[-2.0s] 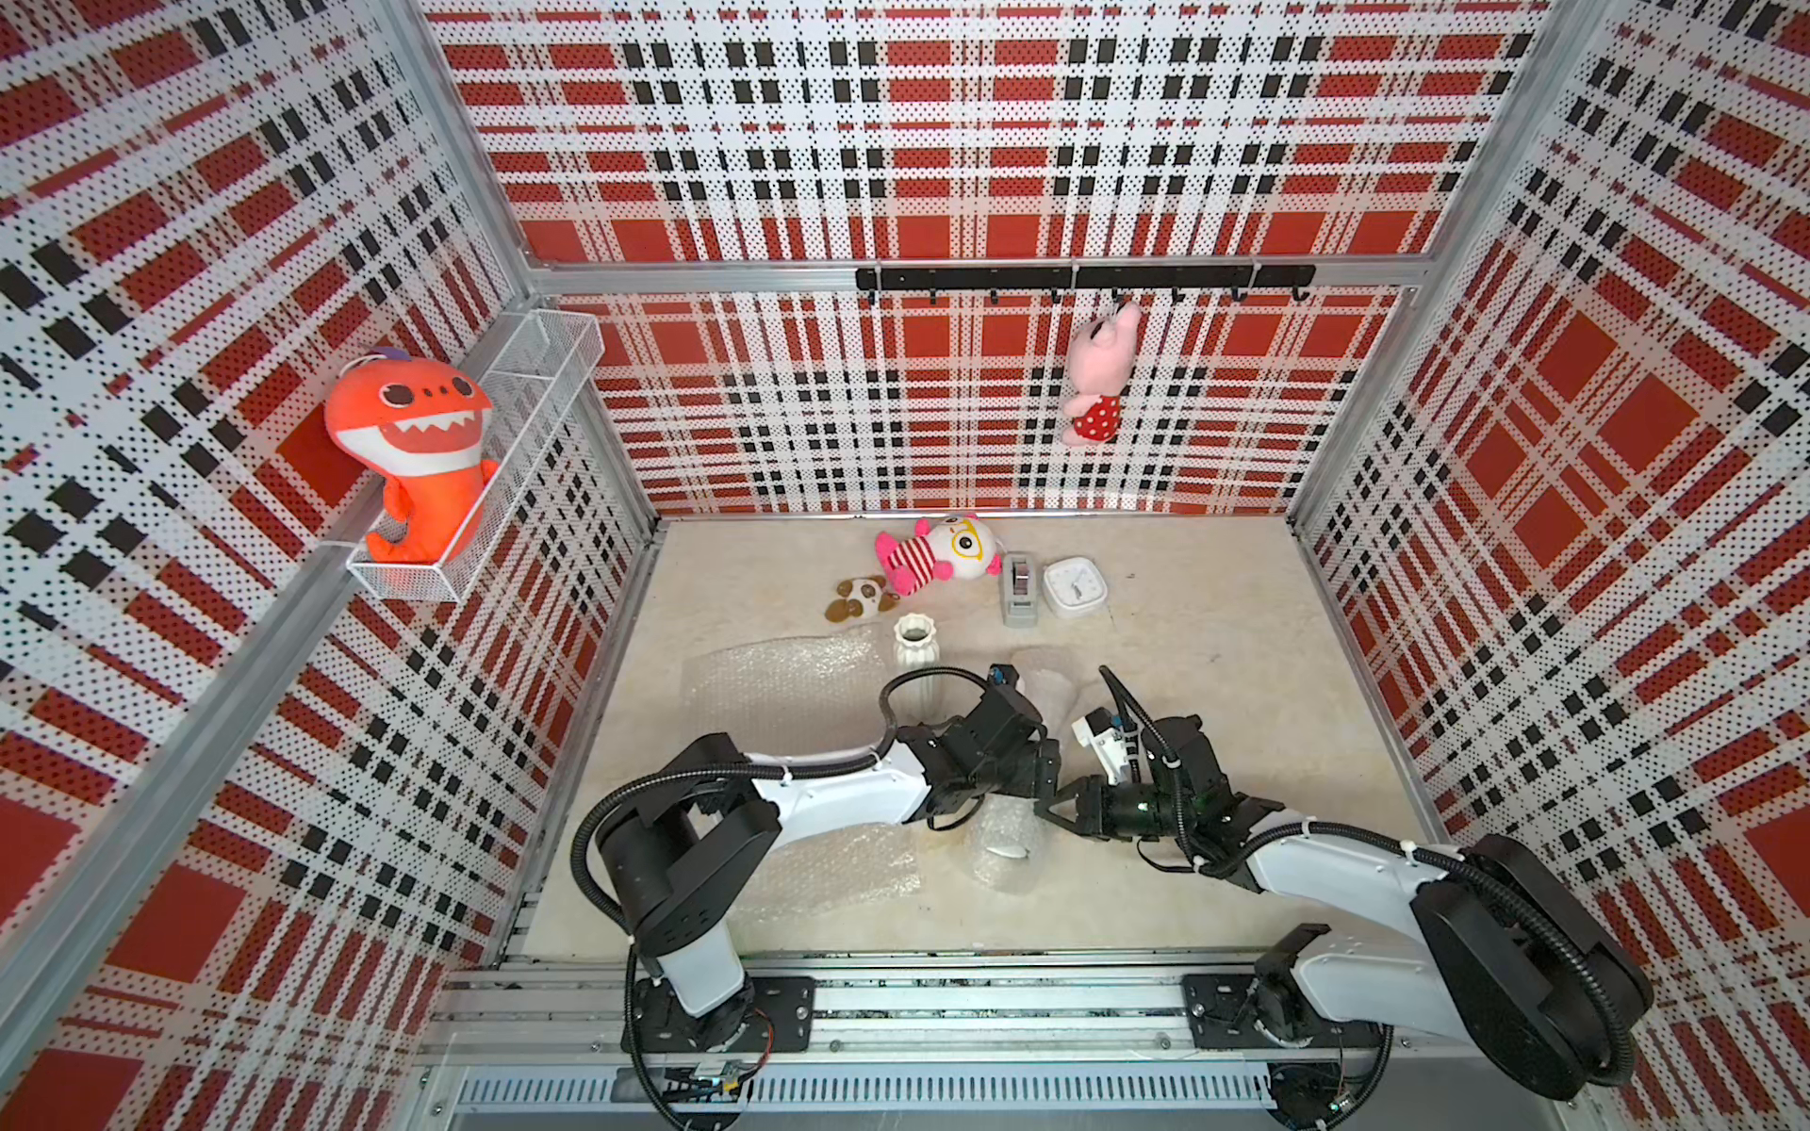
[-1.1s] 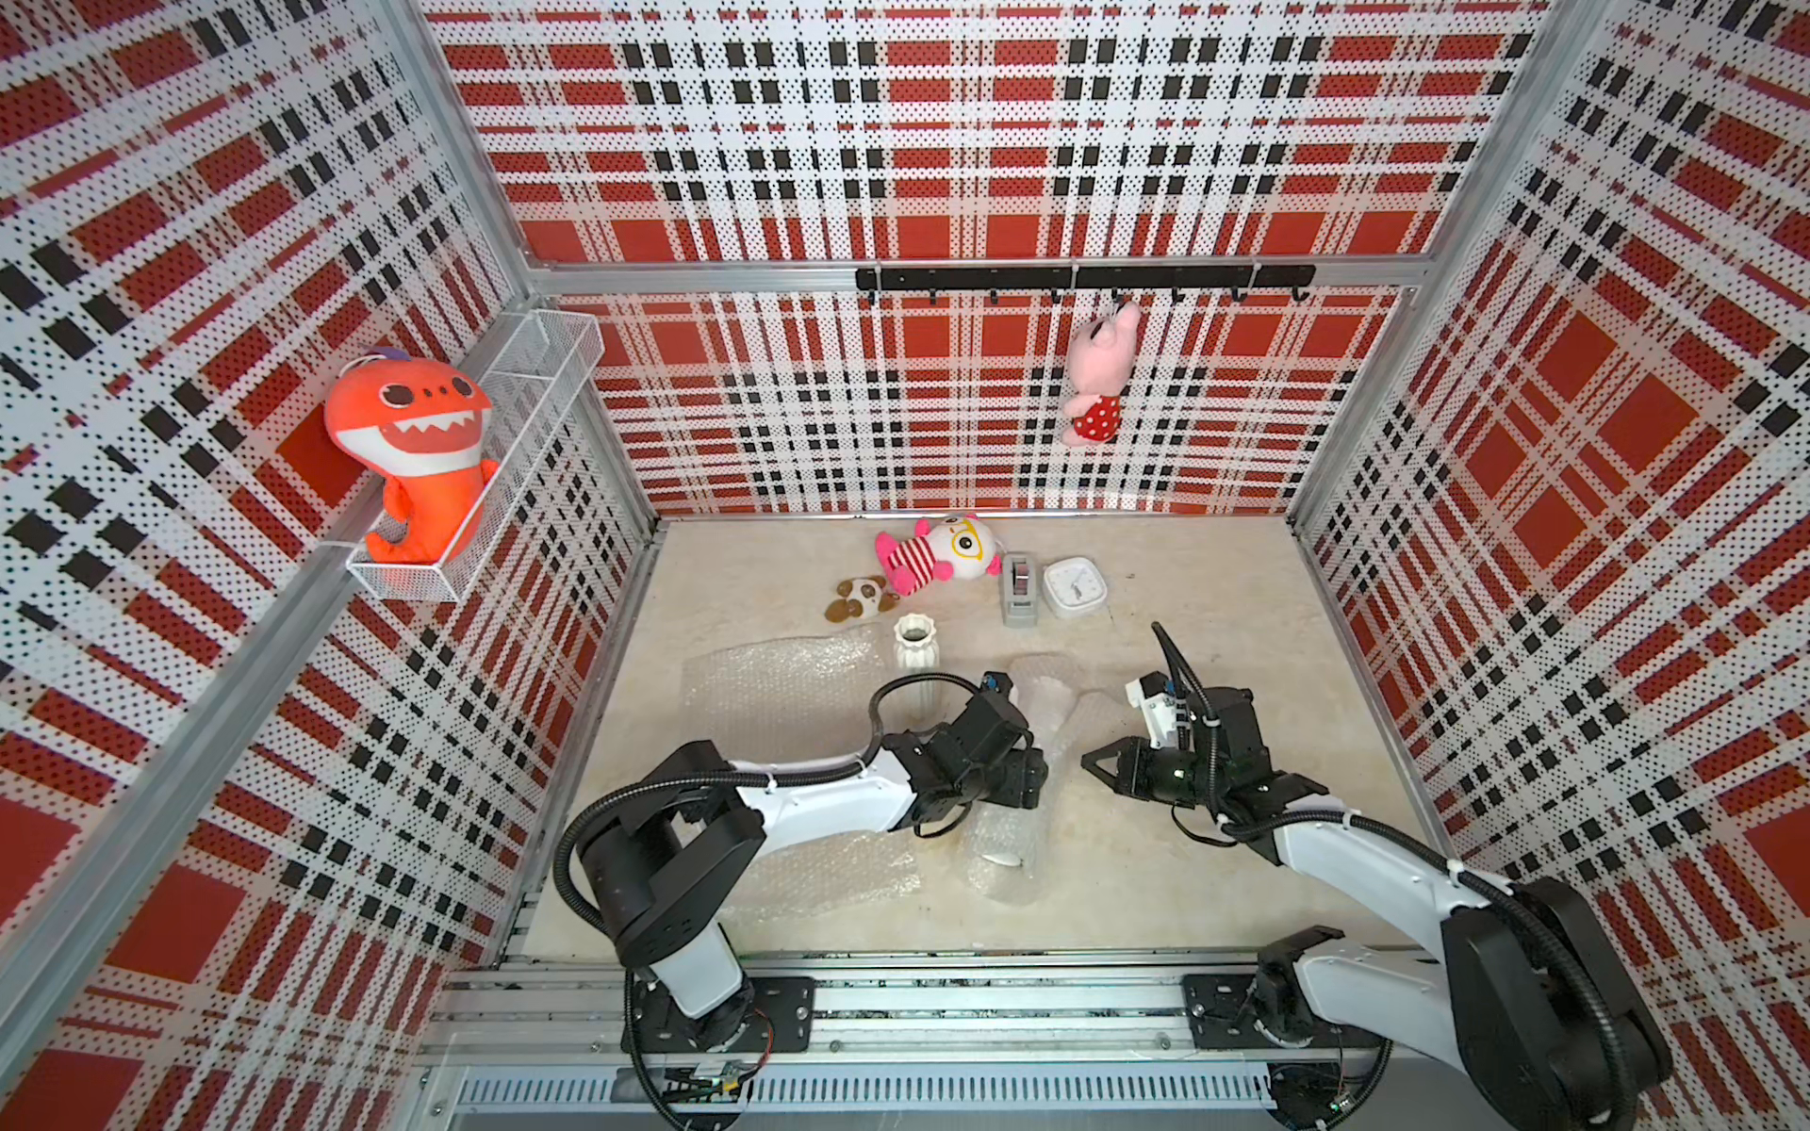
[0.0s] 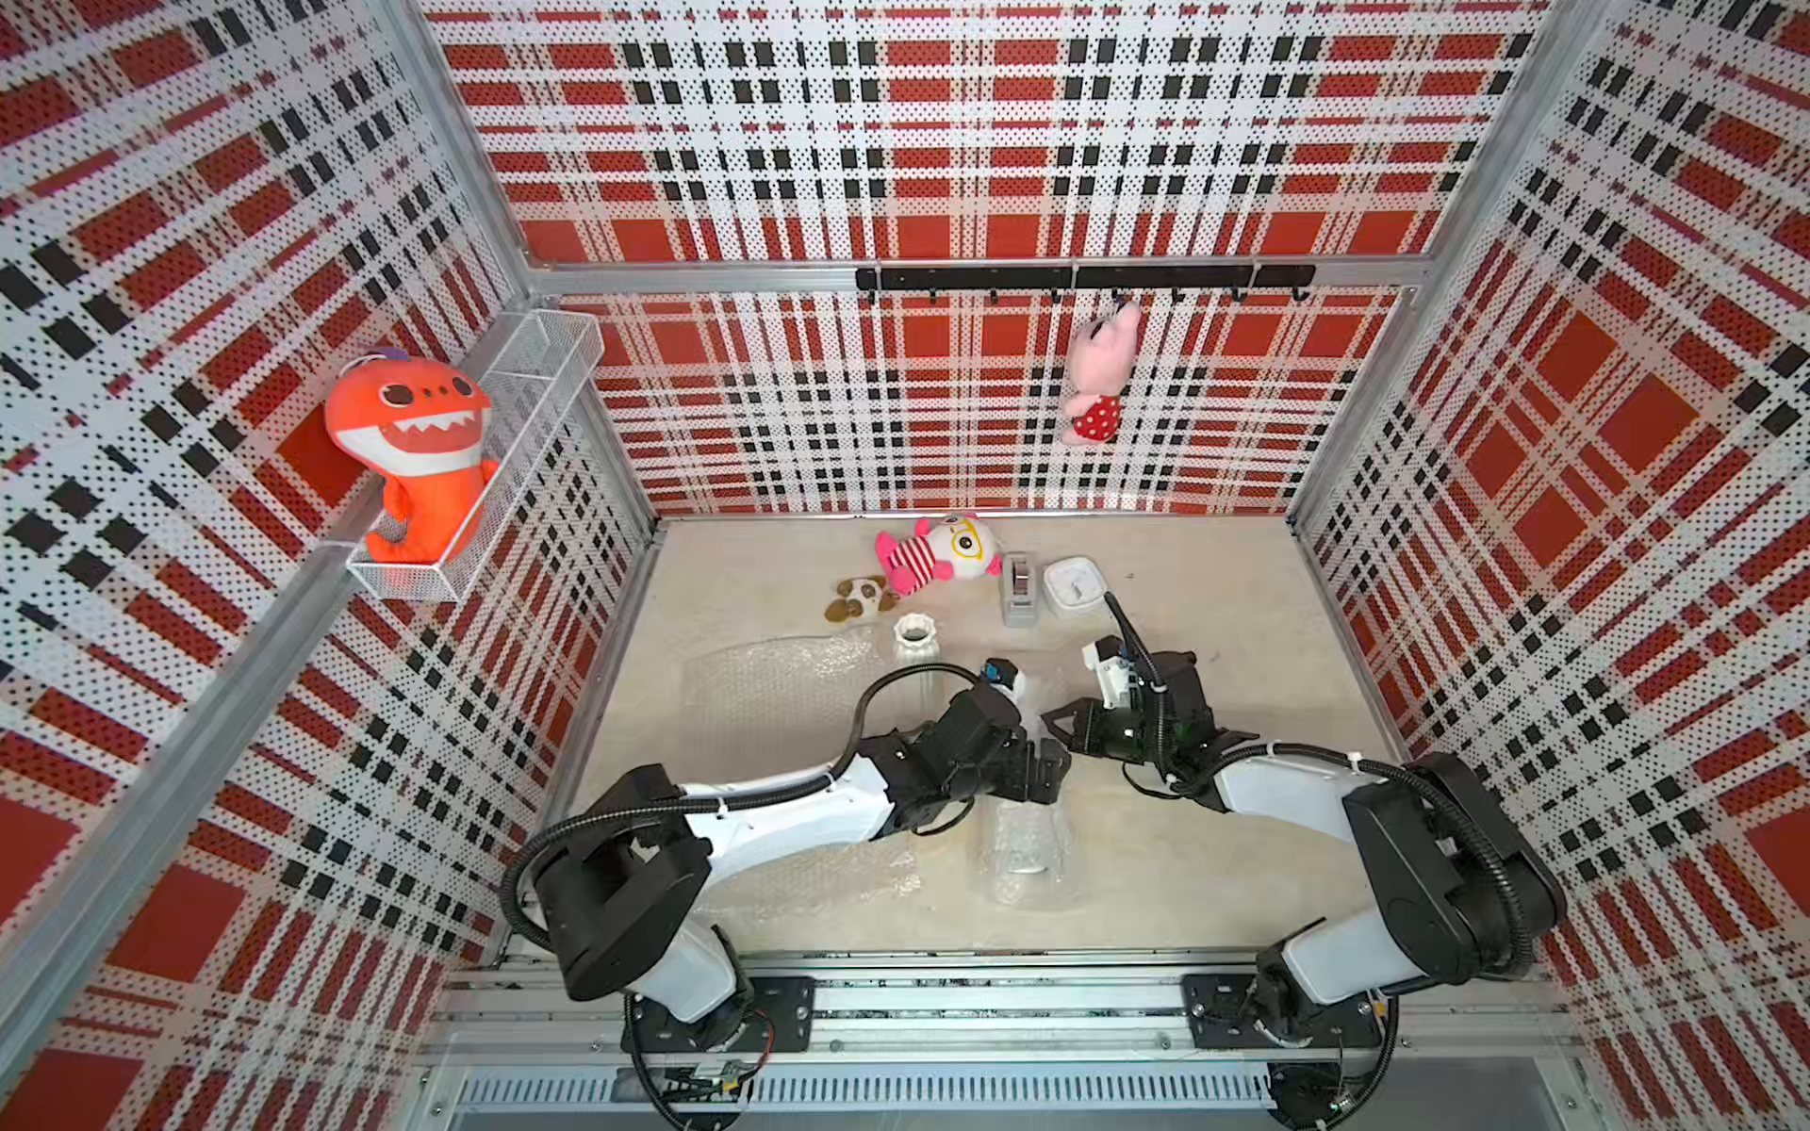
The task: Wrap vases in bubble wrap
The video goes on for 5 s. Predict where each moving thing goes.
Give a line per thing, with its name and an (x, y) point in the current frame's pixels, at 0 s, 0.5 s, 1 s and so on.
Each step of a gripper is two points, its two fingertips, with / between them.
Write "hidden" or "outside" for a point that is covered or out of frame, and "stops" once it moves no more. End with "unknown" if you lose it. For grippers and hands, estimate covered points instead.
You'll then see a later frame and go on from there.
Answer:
robot's left gripper: (1003, 750)/(1069, 763) (1001, 757)/(1073, 767) (988, 772)/(1060, 772) (986, 778)/(1043, 778) (979, 785)/(1034, 793) (979, 783)/(1032, 798) (966, 769)/(1031, 783) (969, 769)/(1035, 784) stops
robot's right gripper: (1041, 722)/(1043, 723) (1040, 721)/(1041, 721) (1039, 720)/(1041, 720) (1033, 718)/(1034, 718) (1020, 684)/(1021, 684) (1017, 689)/(1019, 689) (1015, 687)/(1017, 687) (1019, 684)/(1021, 684) (1029, 672)/(1040, 672) (1037, 597)/(1094, 595) (1030, 571)/(1060, 580)

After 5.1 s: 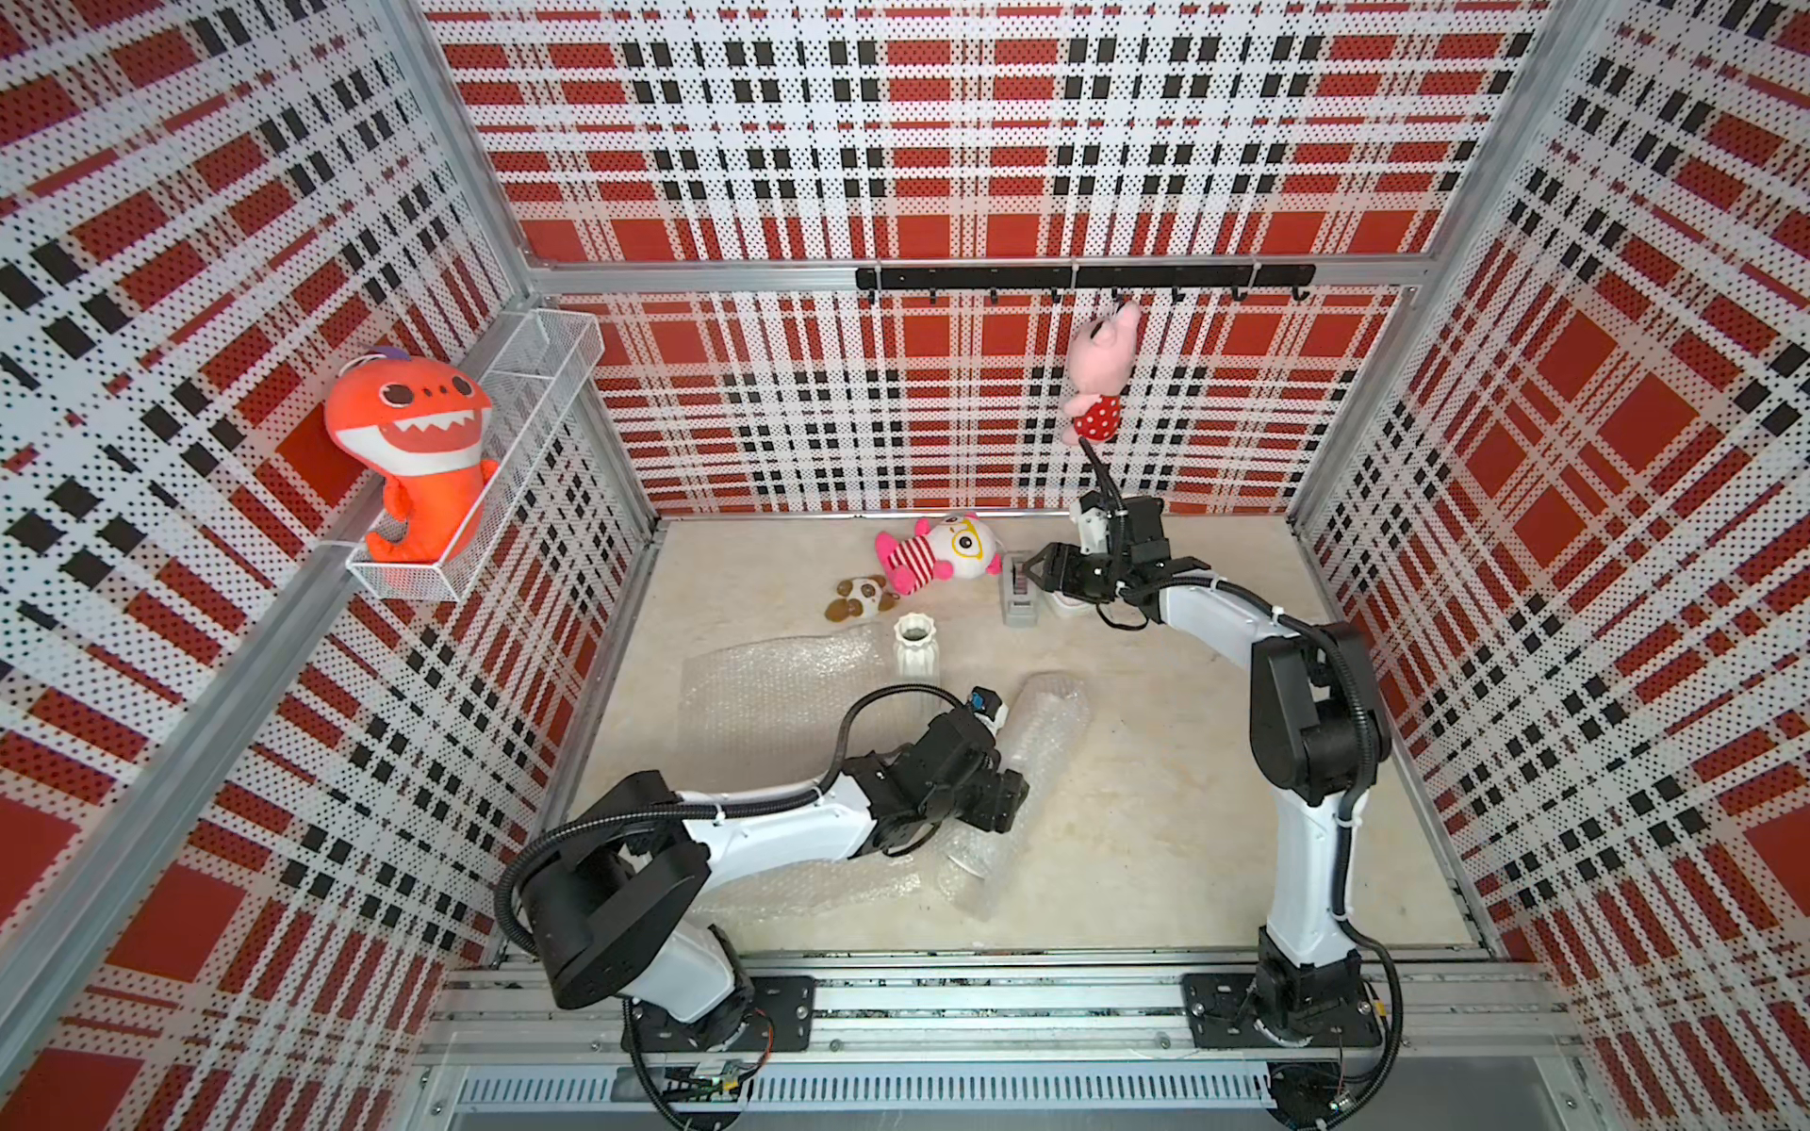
robot's right gripper: (1025, 567)/(1054, 576) (1011, 577)/(1035, 584) (1005, 590)/(1027, 596) (1005, 588)/(1019, 592) (1011, 589)/(1018, 592) (1015, 594)/(1016, 595) (1023, 595)/(1024, 596) (1025, 632)/(1026, 633) (1021, 644)/(1023, 644) (1034, 648)/(1036, 648) (1046, 643)/(1048, 644)

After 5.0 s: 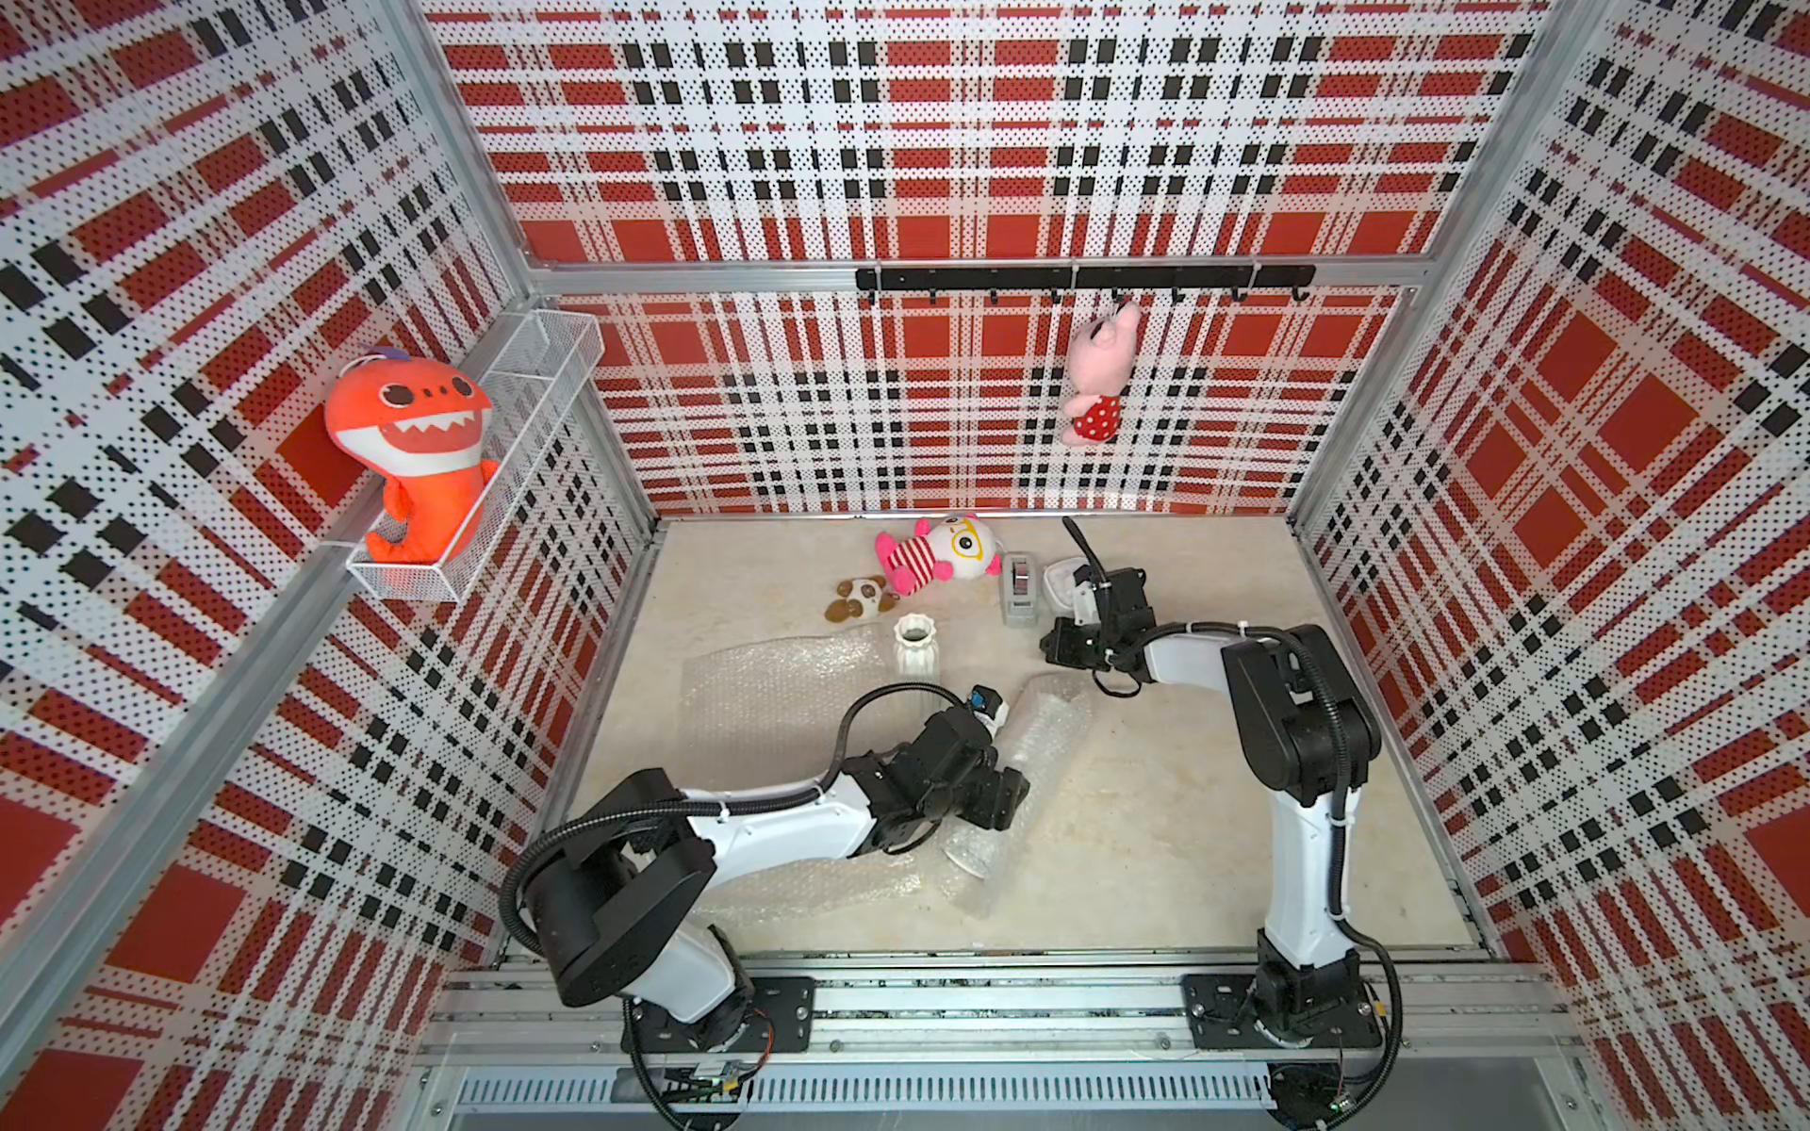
robot's left gripper: (982, 773)/(1028, 791) (983, 772)/(1027, 790) (983, 772)/(1028, 790) (983, 774)/(1027, 790) (985, 776)/(1030, 792) (985, 776)/(1031, 792) (986, 777)/(1031, 793) (976, 778)/(1037, 801) (979, 745)/(1042, 745) (981, 736)/(1025, 727) (997, 746)/(1023, 742)
robot's right gripper: (1046, 643)/(1048, 644) (1075, 646)/(1077, 646) (1073, 598)/(1075, 598) (1059, 720)/(1061, 720) (1043, 767)/(1044, 767) stops

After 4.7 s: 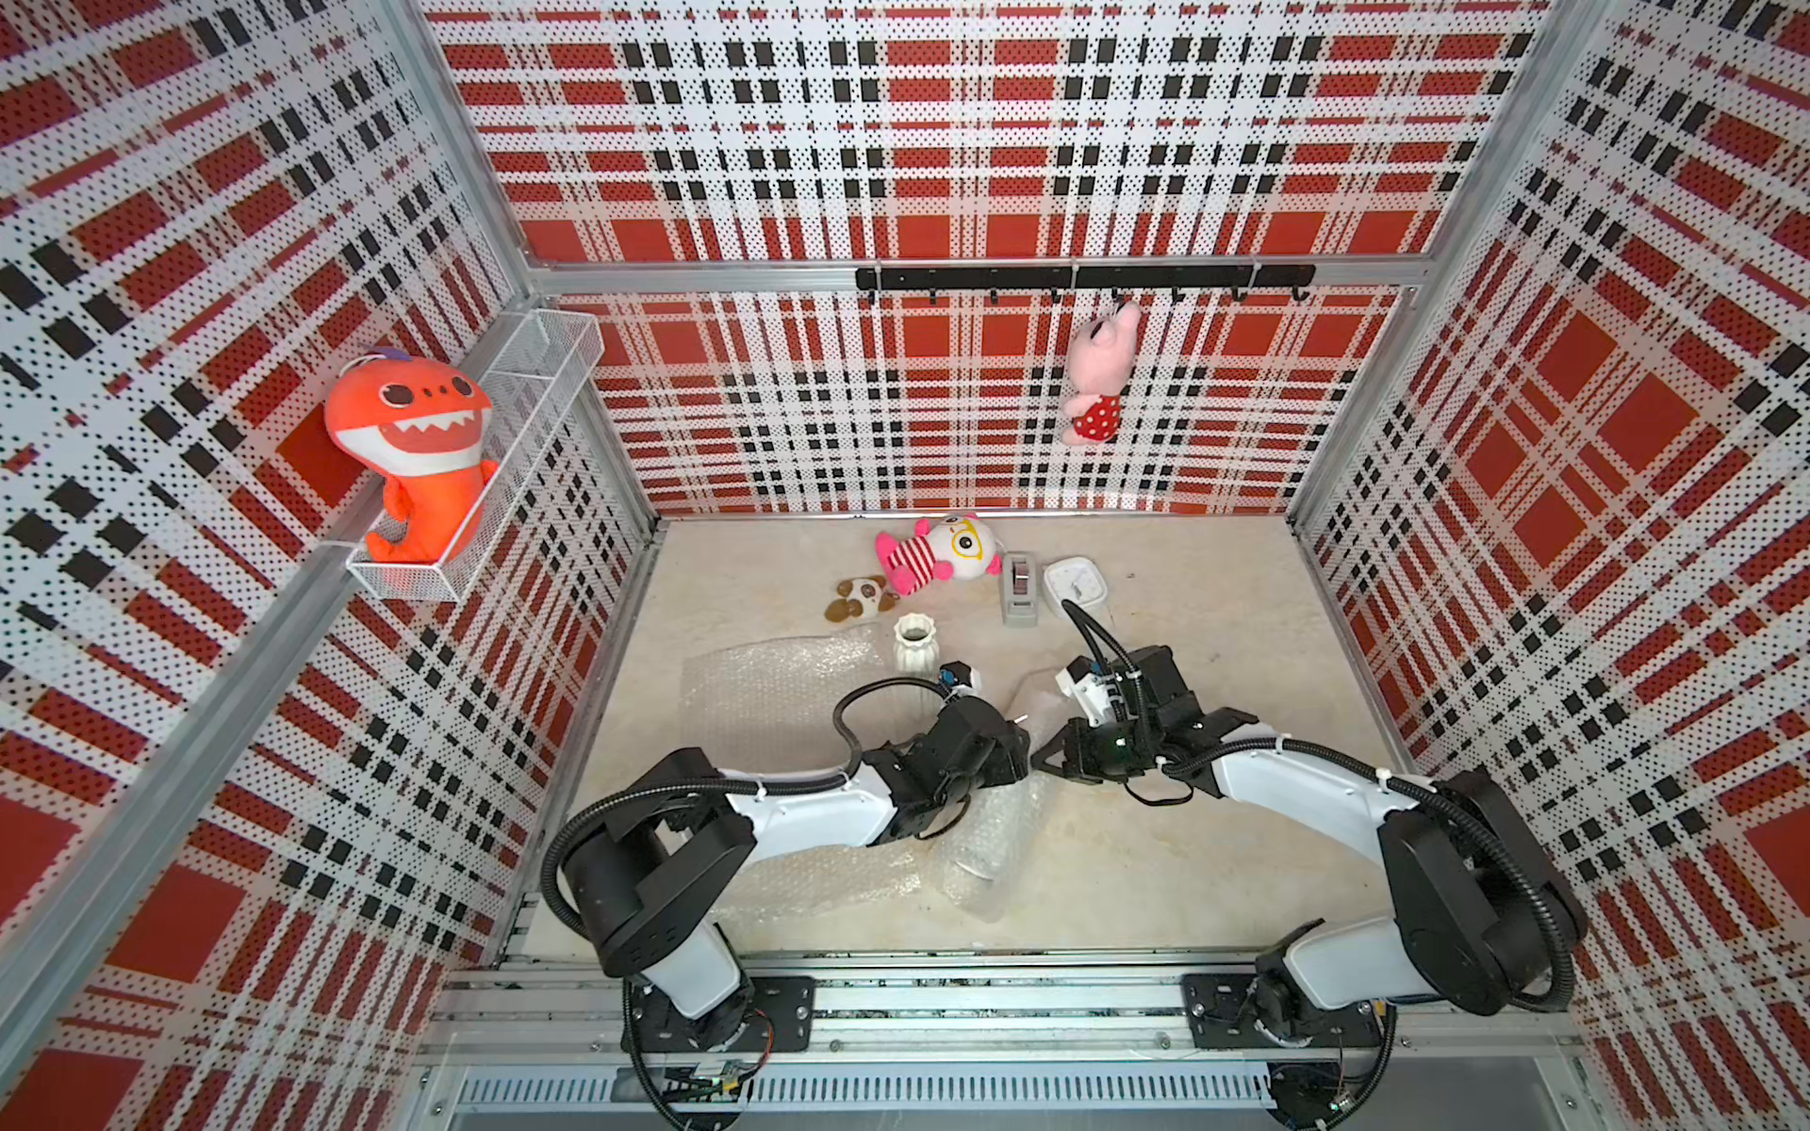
robot's left gripper: (991, 745)/(1029, 738) (994, 746)/(1025, 741) (985, 733)/(1029, 723) (989, 740)/(1031, 731) (971, 759)/(1034, 760) (969, 779)/(1028, 789) stops
robot's right gripper: (1033, 764)/(1034, 764) (1033, 763)/(1035, 764) (1032, 763)/(1034, 763) (1030, 762)/(1032, 763) (1031, 762)/(1033, 763) (1030, 762)/(1032, 762) (1030, 758)/(1032, 758) (1039, 755)/(1044, 755) (1043, 757)/(1060, 757) (1035, 731)/(1048, 730) (1023, 747)/(1031, 746)

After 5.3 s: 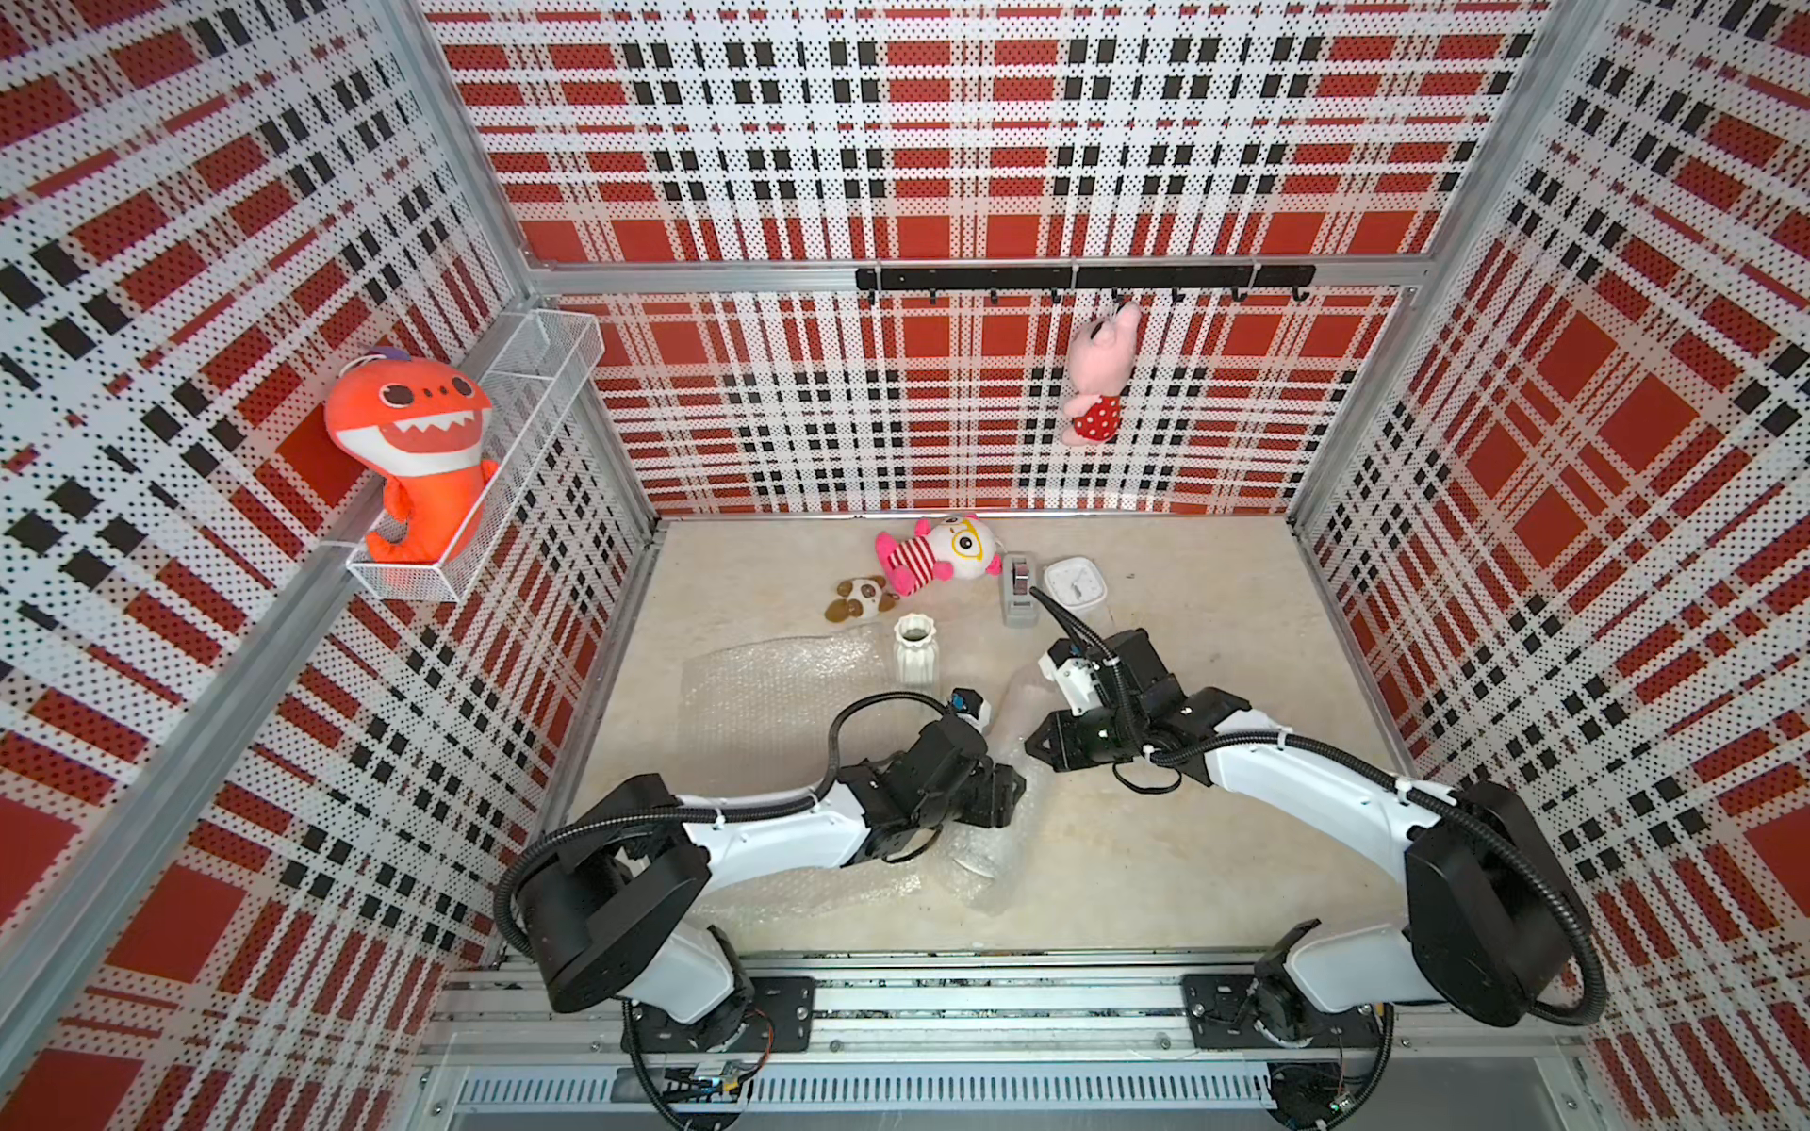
bubble-wrapped vase: (1004, 789) (1004, 789) (1001, 790) (1002, 796) (1005, 800) (1021, 797) (1098, 772) (1177, 718) (1194, 698) stops
robot's left gripper: (978, 780)/(1024, 788) (976, 783)/(1021, 789) (970, 792)/(1012, 790) (971, 803)/(1009, 796) (976, 807)/(1013, 800) (990, 804)/(1025, 795) (1062, 784)/(1108, 781) (1071, 759)/(1121, 760) (1069, 751)/(1120, 754) (1065, 739)/(1117, 742) (1050, 722)/(1105, 723)
robot's right gripper: (1027, 747)/(1033, 747) (1029, 752)/(1035, 751) (1047, 751)/(1074, 755) (1015, 750)/(1049, 772) (996, 756)/(1029, 783) (1005, 751)/(1035, 773) (1074, 732)/(1116, 749) (1163, 684)/(1217, 696) (1172, 657)/(1230, 657) (1167, 661)/(1237, 661) (1161, 637)/(1232, 640)

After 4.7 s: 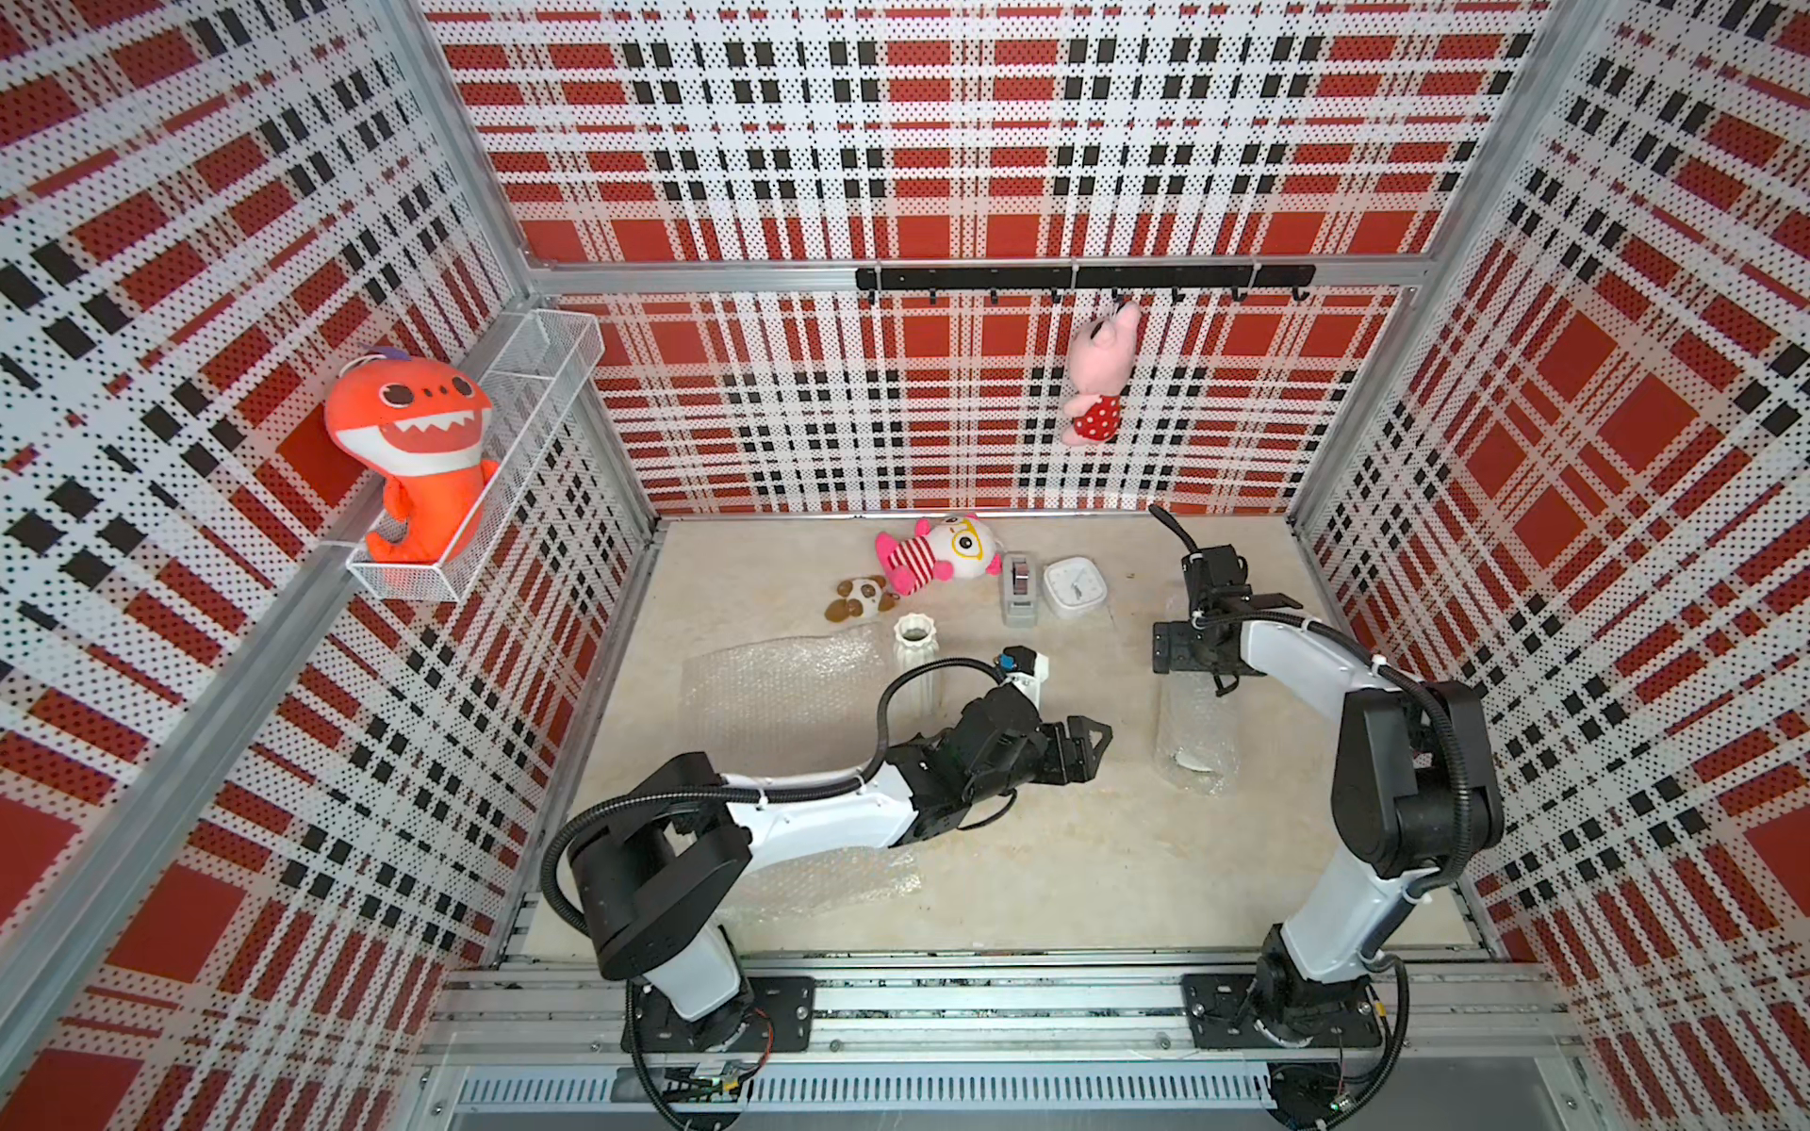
white ribbed vase: (916, 667) (916, 667) (916, 667) (916, 667) (916, 667) (952, 658) (993, 657) (1008, 670) (1069, 670) (1142, 711) (1132, 733)
bubble wrap sheet: (800, 769) (800, 769) (800, 769) (800, 769) (800, 769) (800, 769) (801, 769) (804, 770) (820, 783) (897, 801) (928, 809)
robot's left gripper: (1058, 732)/(1110, 733) (1028, 699)/(1092, 701) (859, 629)/(923, 608) (790, 667)/(852, 634) (792, 676)/(854, 642) (820, 672)/(881, 644) (852, 657)/(905, 644) (868, 655)/(884, 651) (926, 675)/(929, 676) (1054, 713)/(1058, 715) (1003, 743)/(1053, 760)
robot's right gripper: (1169, 655)/(1240, 657) (1130, 611)/(1201, 609) (956, 691)/(1001, 652) (890, 667)/(929, 620) (886, 669)/(913, 634) (917, 670)/(943, 639) (968, 652)/(998, 623) (978, 664)/(1008, 636) (1042, 651)/(1079, 631) (1148, 670)/(1196, 662) (1110, 701)/(1153, 690)

